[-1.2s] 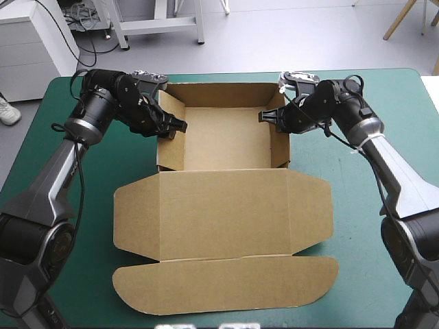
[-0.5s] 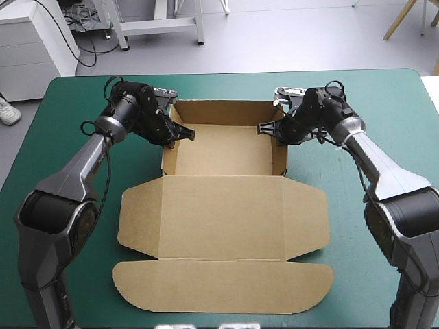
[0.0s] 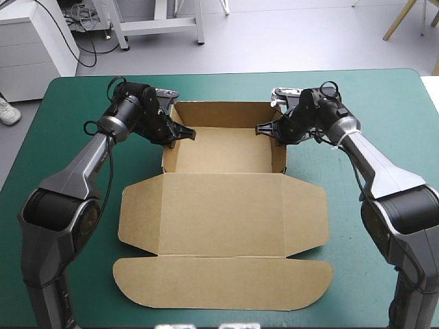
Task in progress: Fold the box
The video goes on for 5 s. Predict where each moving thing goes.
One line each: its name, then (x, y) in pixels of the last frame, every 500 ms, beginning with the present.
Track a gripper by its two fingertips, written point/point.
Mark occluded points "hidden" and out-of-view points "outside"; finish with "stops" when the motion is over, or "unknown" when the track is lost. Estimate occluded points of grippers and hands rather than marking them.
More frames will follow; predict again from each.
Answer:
brown cardboard box with open lid: (224, 209) (220, 210) (220, 210) (220, 210) (220, 210) (223, 211) (244, 207) (321, 198) (354, 196) (360, 196) (361, 196)
left gripper: (165, 144)/(171, 145) (150, 142)/(182, 149) (131, 129)/(156, 135) (95, 152)/(126, 159) (67, 201)/(103, 210) (60, 226)/(95, 237) (60, 229)/(95, 240) (60, 230)/(95, 242) (60, 233)/(95, 245) (60, 233)/(95, 245) (55, 227)/(91, 238)
right gripper: (277, 143)/(284, 143) (268, 146)/(300, 143) (272, 137)/(305, 135) (274, 136)/(308, 133) (268, 144)/(301, 141) (267, 149)/(284, 147) (286, 145)/(294, 144) (373, 139)/(380, 139) (417, 152)/(424, 153) (414, 142)/(436, 145) (389, 125)/(402, 110)

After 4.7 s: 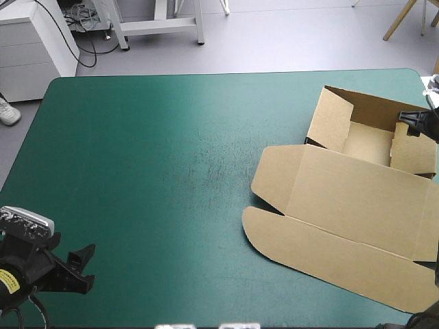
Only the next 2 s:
left gripper: (60, 233)/(95, 245) (53, 223)/(88, 234) (48, 221)/(85, 232) (41, 231)/(79, 243) (51, 250)/(86, 262)
right gripper: (409, 135)/(438, 139) (376, 119)/(380, 94) (363, 144)/(385, 138) (370, 221)/(378, 217) (368, 252)/(375, 249)

